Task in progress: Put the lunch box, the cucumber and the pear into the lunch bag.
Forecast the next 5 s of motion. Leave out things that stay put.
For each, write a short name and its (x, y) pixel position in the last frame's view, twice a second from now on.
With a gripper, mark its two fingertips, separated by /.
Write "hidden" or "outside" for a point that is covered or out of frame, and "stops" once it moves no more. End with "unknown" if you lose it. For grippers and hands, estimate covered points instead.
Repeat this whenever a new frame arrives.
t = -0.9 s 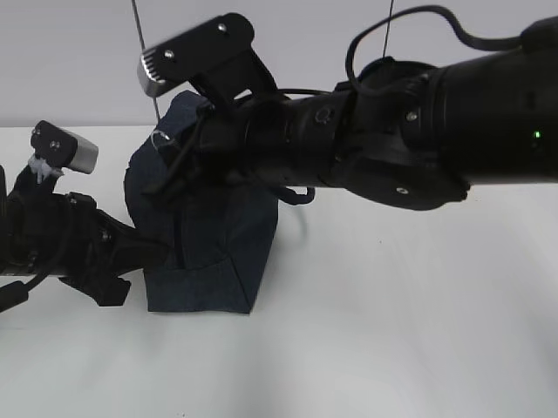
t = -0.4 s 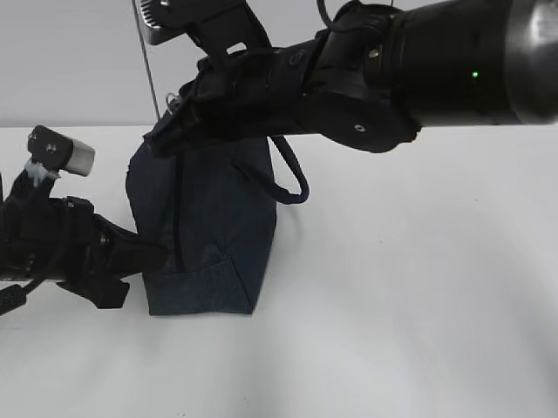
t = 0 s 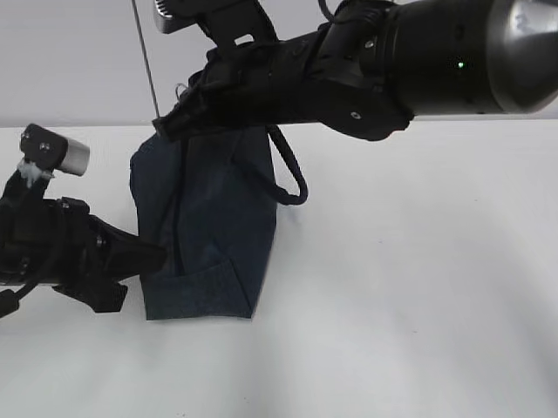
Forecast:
dark blue lunch bag: (205, 214) (202, 221) (202, 231) (198, 237) (196, 247) (199, 252) (195, 248) (191, 244) stops
robot's left gripper: (162, 262)/(163, 262) (155, 279)/(155, 279) (141, 292)/(142, 293) (128, 292)/(129, 292) (122, 303)/(122, 303) (121, 300)/(121, 301) (120, 300)/(122, 301) (104, 286)/(128, 298) (14, 209)/(48, 218) (55, 269)/(77, 294) outside
robot's right gripper: (204, 95)/(204, 95) (206, 84)/(206, 84) (250, 73)/(250, 73) (267, 90)/(267, 90) (270, 113)/(270, 113) (282, 119)/(282, 119) (284, 127)/(291, 125) (294, 92)/(333, 81) (294, 100)/(338, 83) (343, 103)/(392, 87) (448, 199)/(507, 178)

